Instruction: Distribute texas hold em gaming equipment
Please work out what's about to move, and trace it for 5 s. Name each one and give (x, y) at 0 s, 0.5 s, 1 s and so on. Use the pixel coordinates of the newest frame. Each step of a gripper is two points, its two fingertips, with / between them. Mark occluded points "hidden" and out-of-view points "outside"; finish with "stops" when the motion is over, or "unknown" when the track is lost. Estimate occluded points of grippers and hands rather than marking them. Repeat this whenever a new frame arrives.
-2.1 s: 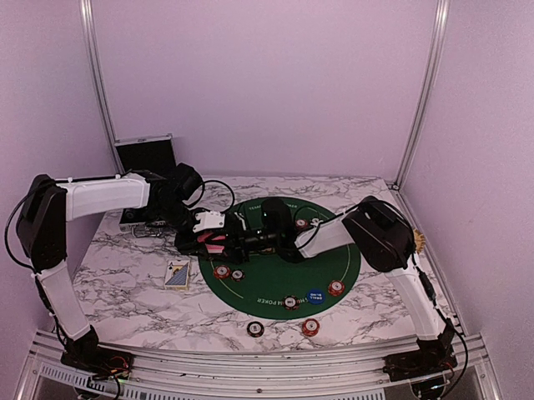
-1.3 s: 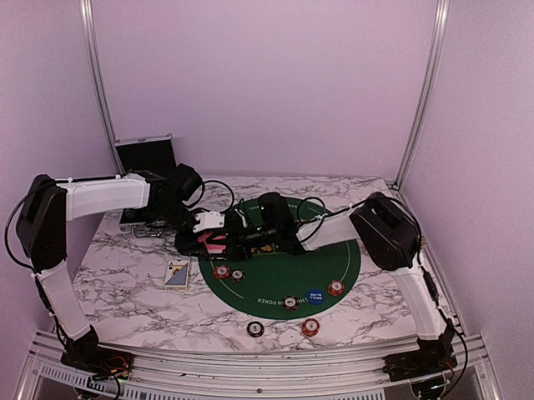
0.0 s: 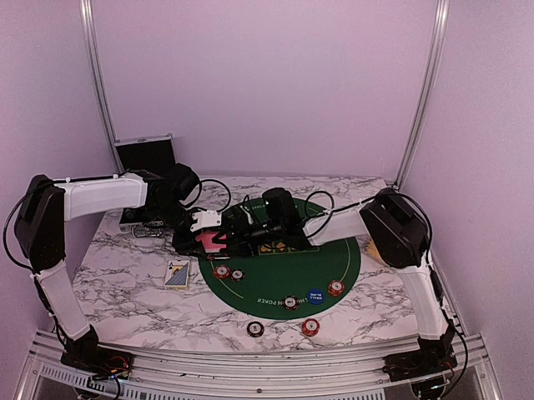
red-backed card deck: (209, 242) (209, 242) (209, 242) (209, 242) (209, 242) (209, 242) (208, 242) (206, 241) (203, 239) (199, 238) (198, 238)
red-backed playing card: (212, 240) (212, 240) (212, 240) (212, 239) (213, 239) (217, 239) (220, 240) (226, 242) (230, 238) (231, 230) (226, 234)
robot's left gripper: (205, 237)/(205, 257) (205, 237)/(204, 256) (204, 237)/(204, 256) (204, 237)/(204, 256) (204, 237)/(204, 256) (204, 237)/(204, 256) (203, 237)/(203, 256) (202, 236)/(202, 255) (197, 236)/(198, 254) stops
robot's right gripper: (215, 241)/(220, 249) (216, 236)/(221, 243) (220, 240)/(224, 245) (215, 235)/(221, 244) (210, 240)/(216, 249) (218, 239)/(224, 246) (221, 239)/(224, 242) (227, 240)/(229, 242) (236, 240)/(237, 240) (232, 227)/(232, 227) (226, 236)/(227, 237)

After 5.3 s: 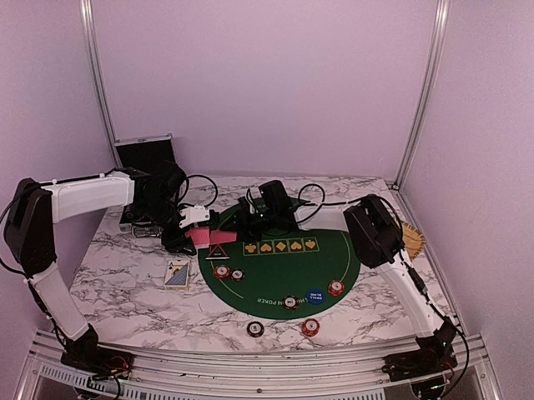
red-backed playing card: (198, 236) (198, 235) (198, 235) (198, 235) (197, 236) (197, 236) (198, 236) (200, 237) (203, 238) (206, 239) (209, 239)
robot's right gripper: (222, 230)/(229, 237) (228, 229)/(243, 236) (226, 231)/(239, 239) (223, 232)/(237, 240) (230, 239)/(244, 247) (213, 231)/(224, 243) (205, 234)/(215, 247) (197, 232)/(206, 246) (194, 235)/(204, 248) (205, 235)/(212, 245) (209, 234)/(217, 244)

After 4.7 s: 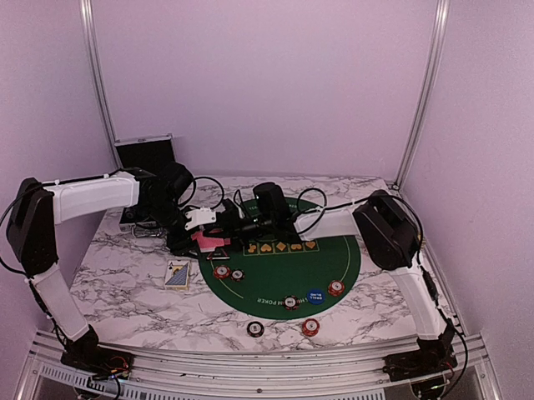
red-backed playing card: (208, 239) (209, 239) (209, 239) (209, 239) (209, 239) (210, 238) (213, 238) (223, 235) (263, 213) (286, 200) (287, 206)
robot's right gripper: (206, 235)/(213, 244) (210, 234)/(218, 245) (215, 237)/(219, 243) (221, 236)/(222, 237) (220, 234)/(224, 240) (216, 235)/(220, 240) (219, 239)/(219, 239) (236, 235)/(236, 235) (271, 211)/(271, 211) (299, 193)/(299, 193) (296, 207)/(296, 207)

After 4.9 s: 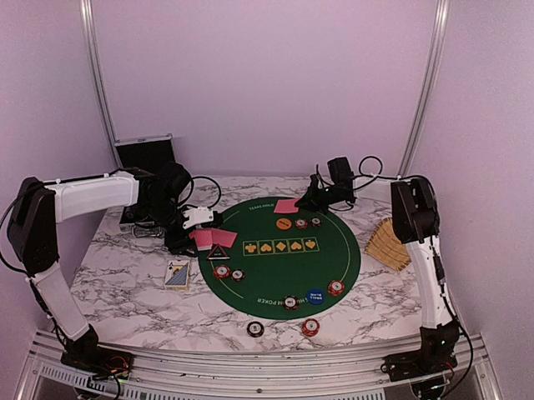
red-backed playing card: (201, 238) (201, 238) (201, 238) (201, 238) (202, 235) (203, 233) (205, 234) (208, 234) (210, 234) stops
robot's right gripper: (296, 206)/(296, 206) (296, 205)/(304, 210) (285, 190)/(302, 200) (251, 225)/(269, 237) (226, 235)/(240, 251) (217, 232)/(228, 249) (209, 232)/(220, 250) (203, 230)/(212, 248) (198, 232)/(208, 250) (202, 234)/(211, 248) (209, 234)/(217, 245)

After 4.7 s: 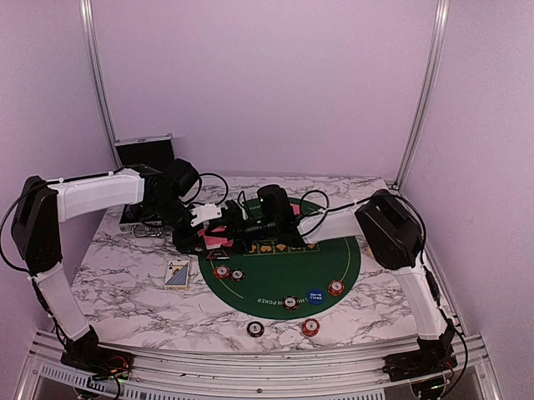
red-backed playing card: (213, 236) (213, 236) (213, 235) (214, 235) (213, 235) (213, 235) (213, 234) (215, 235) (221, 236) (256, 249) (277, 265)
robot's right gripper: (207, 234)/(216, 246) (211, 234)/(217, 244) (213, 237)/(220, 246) (216, 237)/(220, 242) (221, 239)/(223, 241) (225, 239)/(226, 239) (222, 235)/(226, 242) (221, 236)/(222, 237) (234, 239)/(234, 239) (270, 248)/(270, 248) (288, 262)/(288, 262)

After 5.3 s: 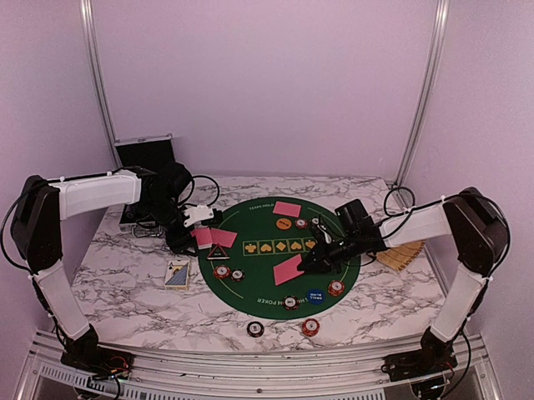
red-backed playing card: (289, 269) (298, 276) stops
red-backed playing card: (202, 236) (202, 236) (202, 236) (203, 237) (204, 236) (206, 235) (208, 234) (209, 235) stops
robot's right gripper: (299, 268)/(299, 268) (310, 275)/(310, 276) (304, 260)/(319, 265) (257, 232)/(273, 243) (226, 233)/(239, 247) (214, 232)/(226, 247) (205, 234)/(217, 249) (199, 233)/(209, 249) (200, 236)/(210, 250) (209, 236)/(215, 246) (213, 235)/(217, 241)

